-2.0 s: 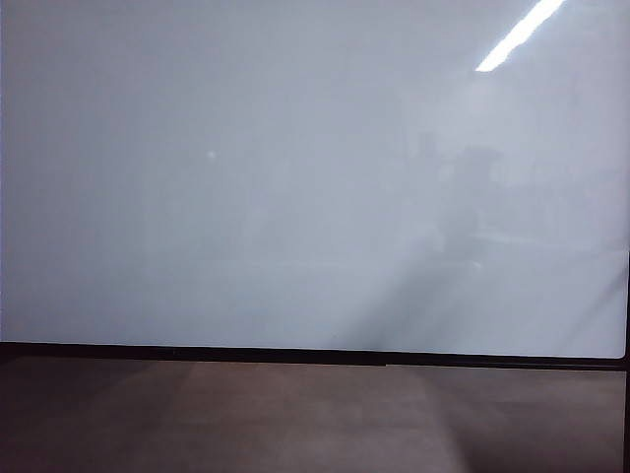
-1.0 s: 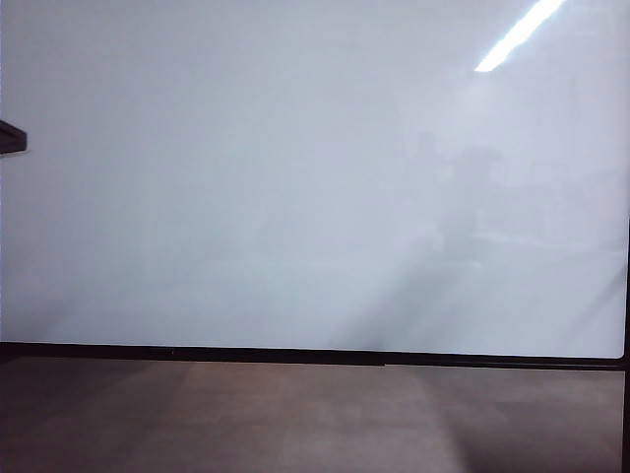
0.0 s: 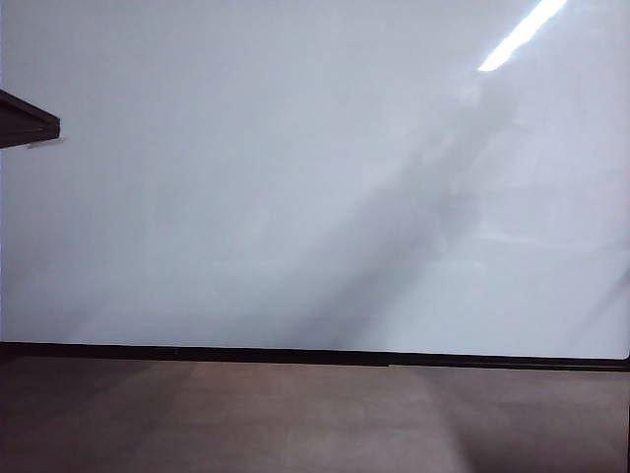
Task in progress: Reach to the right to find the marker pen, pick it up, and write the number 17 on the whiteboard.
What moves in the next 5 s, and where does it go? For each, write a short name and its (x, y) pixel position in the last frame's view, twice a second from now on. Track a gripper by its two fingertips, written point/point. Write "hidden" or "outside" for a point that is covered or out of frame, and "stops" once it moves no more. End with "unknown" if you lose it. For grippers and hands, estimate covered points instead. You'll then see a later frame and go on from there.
left gripper: (59, 121)/(59, 135) (59, 121)/(59, 135) (58, 122)/(58, 136) (58, 122)/(58, 136) (58, 122)/(58, 136) (58, 122)/(58, 136) (58, 122)/(58, 136) (44, 127)/(44, 140) (5, 139)/(5, 152) outside outside

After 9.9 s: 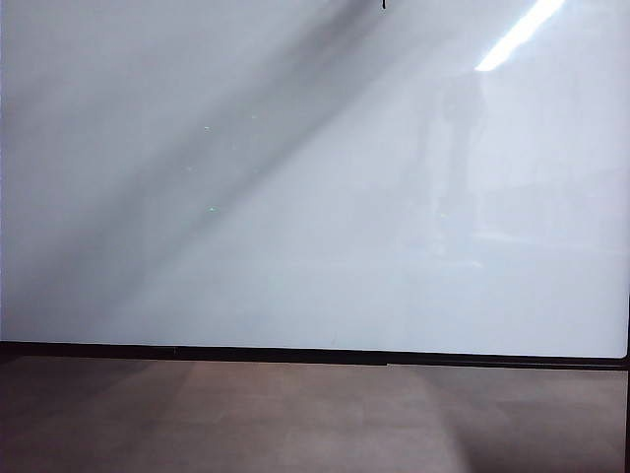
right gripper: outside outside outside outside (463, 25)/(479, 28) (462, 40)/(478, 43) (459, 24)/(475, 27) outside outside outside outside

